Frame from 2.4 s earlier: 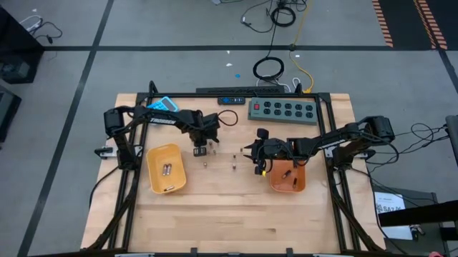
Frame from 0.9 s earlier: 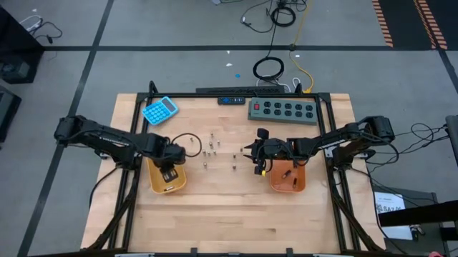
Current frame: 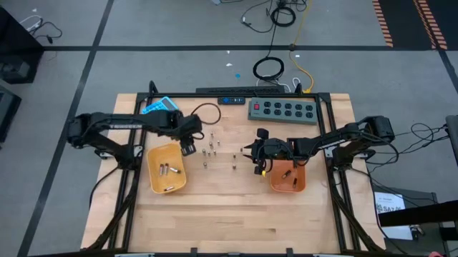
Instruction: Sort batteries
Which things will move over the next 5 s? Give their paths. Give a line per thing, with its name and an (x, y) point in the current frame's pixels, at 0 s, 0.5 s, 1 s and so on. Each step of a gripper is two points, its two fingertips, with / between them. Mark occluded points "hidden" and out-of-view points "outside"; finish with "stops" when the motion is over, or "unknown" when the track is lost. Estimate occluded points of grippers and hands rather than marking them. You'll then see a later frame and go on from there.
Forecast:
robot's left gripper: (188, 132)/(191, 139) (191, 132)/(194, 138) (191, 136)/(193, 142) (193, 139)/(194, 141) (190, 142)/(190, 143) (169, 157)/(172, 162) (190, 135)/(194, 143) (205, 127)/(208, 134) (210, 131)/(212, 137) (213, 132)/(215, 136) (213, 116)/(213, 118)

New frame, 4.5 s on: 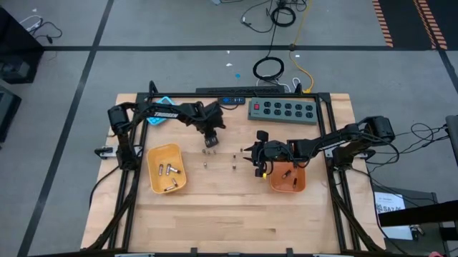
robot's left gripper: (213, 132)/(215, 136) (213, 116)/(213, 118) (177, 152)/(177, 153) (181, 157)/(183, 162) (201, 159)/(202, 165) (204, 161)/(205, 168) (207, 165)/(207, 167) (193, 160)/(193, 162) (169, 172)/(171, 176) (177, 161)/(180, 167) (180, 152)/(184, 158)
robot's right gripper: (243, 157)/(244, 150) (244, 157)/(244, 150) (245, 157)/(245, 151) (244, 157)/(245, 151) (245, 157)/(245, 151) (245, 157)/(245, 151) (245, 157)/(245, 151) (245, 158)/(245, 152) (245, 156)/(245, 150) (243, 159)/(243, 150) (229, 167)/(229, 160)

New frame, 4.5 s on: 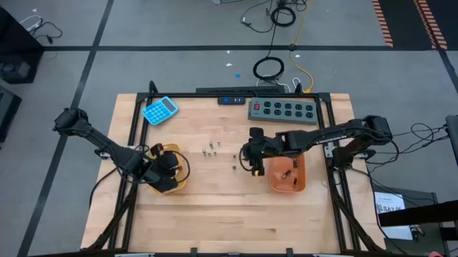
robot's left gripper: (177, 161)/(180, 167) (180, 152)/(184, 158) (180, 156)/(183, 162) (180, 155)/(183, 161) (179, 154)/(183, 160) (180, 154)/(183, 159) (181, 156)/(184, 162) (181, 156)/(184, 162) (203, 175)/(202, 182) (210, 154)/(212, 161) (220, 152)/(221, 158)
robot's right gripper: (243, 159)/(243, 150) (229, 167)/(229, 160) (236, 167)/(236, 159) (243, 169)/(241, 162) (238, 168)/(237, 160) (235, 169)/(234, 162) (234, 170)/(233, 163) (239, 162)/(239, 161) (283, 165)/(283, 163) (286, 165)/(288, 158) (252, 154)/(253, 147)

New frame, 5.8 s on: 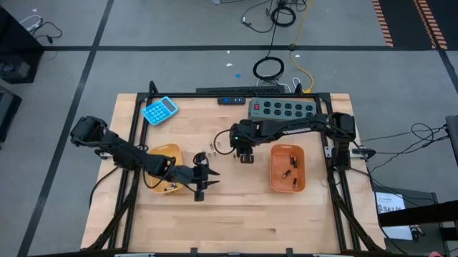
robot's left gripper: (220, 174)/(220, 181) (218, 174)/(218, 181) (218, 174)/(218, 180) (218, 164)/(219, 170) (209, 158)/(211, 164) (196, 154)/(198, 159) (199, 150)/(201, 157) (203, 149)/(206, 156) (206, 151)/(206, 153) (200, 148)/(201, 150) (175, 176)/(177, 182)
robot's right gripper: (239, 148)/(240, 142) (241, 150)/(241, 144) (245, 147)/(245, 146) (276, 160)/(276, 159) (267, 159)/(269, 151) (240, 144)/(242, 138) (239, 143)/(240, 137) stops

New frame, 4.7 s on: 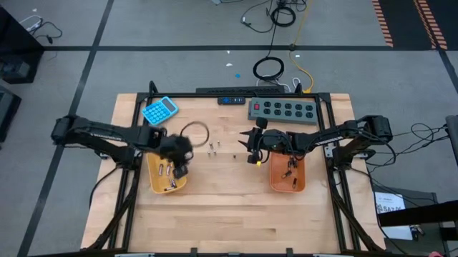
silver battery: (215, 152) (215, 152) hidden hidden hidden hidden (225, 154) stops
silver battery: (211, 145) (211, 145) hidden hidden hidden hidden (223, 146) stops
robot's left gripper: (189, 160)/(189, 162) (173, 177)/(178, 185) (191, 154)/(196, 164) (205, 149)/(209, 158) (208, 150)/(210, 155) (207, 159)/(207, 159) (215, 149)/(217, 156) (209, 139)/(212, 147) (213, 147)/(214, 151) (211, 153)/(212, 155) (171, 175)/(172, 177)

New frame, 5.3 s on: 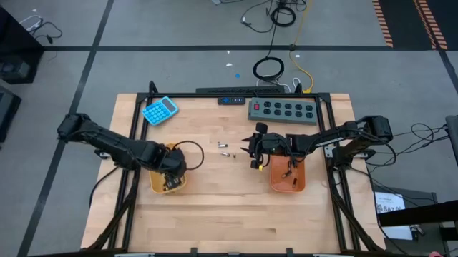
slim silver battery: (218, 143) (218, 143) hidden hidden hidden hidden hidden hidden hidden (181, 173) (180, 173)
robot's left gripper: (171, 165)/(176, 174) (205, 138)/(209, 147) (216, 136)/(219, 145) (218, 142)/(220, 151) (224, 137)/(227, 146) (224, 142)/(225, 143) (216, 141)/(217, 142) (176, 170)/(177, 172) (189, 154)/(192, 161) (217, 155)/(218, 162) (225, 155)/(225, 163)

